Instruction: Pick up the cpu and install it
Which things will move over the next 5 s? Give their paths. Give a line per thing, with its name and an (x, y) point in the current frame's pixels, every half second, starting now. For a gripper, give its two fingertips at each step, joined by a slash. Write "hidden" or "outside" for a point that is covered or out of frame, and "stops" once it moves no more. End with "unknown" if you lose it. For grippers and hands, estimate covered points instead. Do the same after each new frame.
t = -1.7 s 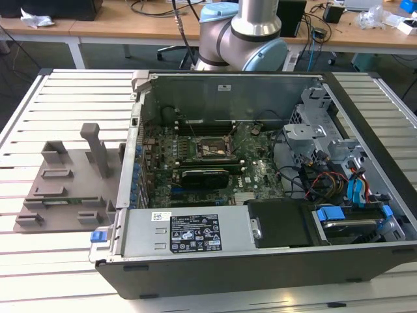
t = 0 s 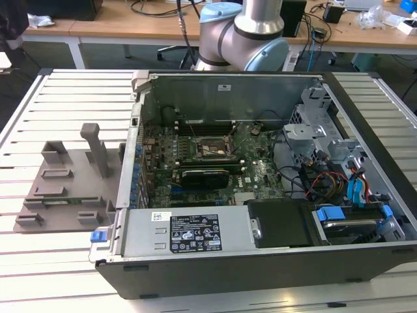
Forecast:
silver square CPU: (0, 62) (11, 63) (20, 65) (28, 67) (38, 70) (48, 75) (57, 82) (68, 85) (81, 88) (91, 90) (99, 92)
gripper: (22, 73)/outside (37, 75)/(1, 75) (47, 76)/(12, 76) (53, 76)/(19, 77) (63, 79)/(30, 80) (72, 85)/(39, 86) (80, 91)/(48, 91) (89, 95)/(58, 96) (99, 96)/(68, 97) (113, 98)/(83, 99) (119, 99)/(89, 100)

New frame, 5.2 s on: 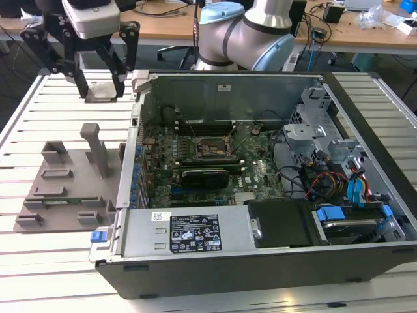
silver square CPU: (102, 92) (107, 93) (114, 94) (121, 95) (128, 96) (133, 98) (138, 99) (142, 100) (146, 101) (151, 101) (160, 104)
gripper: (121, 100)/(92, 101) (127, 100)/(97, 101) (132, 101)/(103, 102) (141, 102)/(112, 103) (147, 103)/(118, 104) (151, 104)/(122, 105) (156, 105)/(128, 106) (160, 106)/(132, 107) (162, 107)/(135, 108) (167, 108)/(140, 109) (173, 109)/(146, 110)

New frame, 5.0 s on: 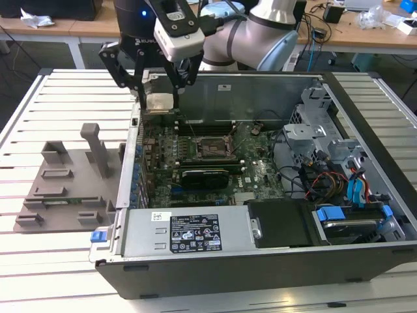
silver square CPU: (160, 104) (167, 105) (174, 106) (180, 108) (186, 110) (192, 111) (198, 113) (201, 116) (205, 118) (209, 121) (212, 123)
gripper: (173, 109)/(146, 110) (183, 111)/(157, 112) (189, 112)/(164, 113) (196, 113)/(171, 114) (201, 114)/(177, 116) (207, 116)/(183, 117) (211, 117)/(187, 119) (215, 119)/(192, 121) (218, 122)/(195, 124) (221, 125)/(198, 126) (222, 126)/(201, 127)

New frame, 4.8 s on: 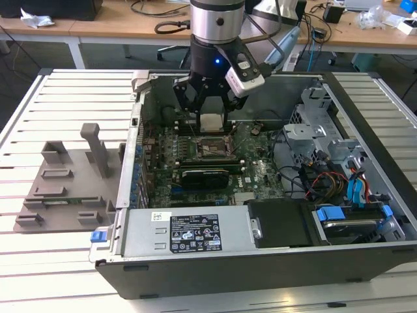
silver square CPU: (211, 123) (212, 124) (214, 126) (215, 127) stops
gripper: (222, 126)/(200, 127) (223, 126)/(201, 128) (224, 128)/(203, 129) (226, 130)/(206, 131) (226, 132)/(206, 133) stops

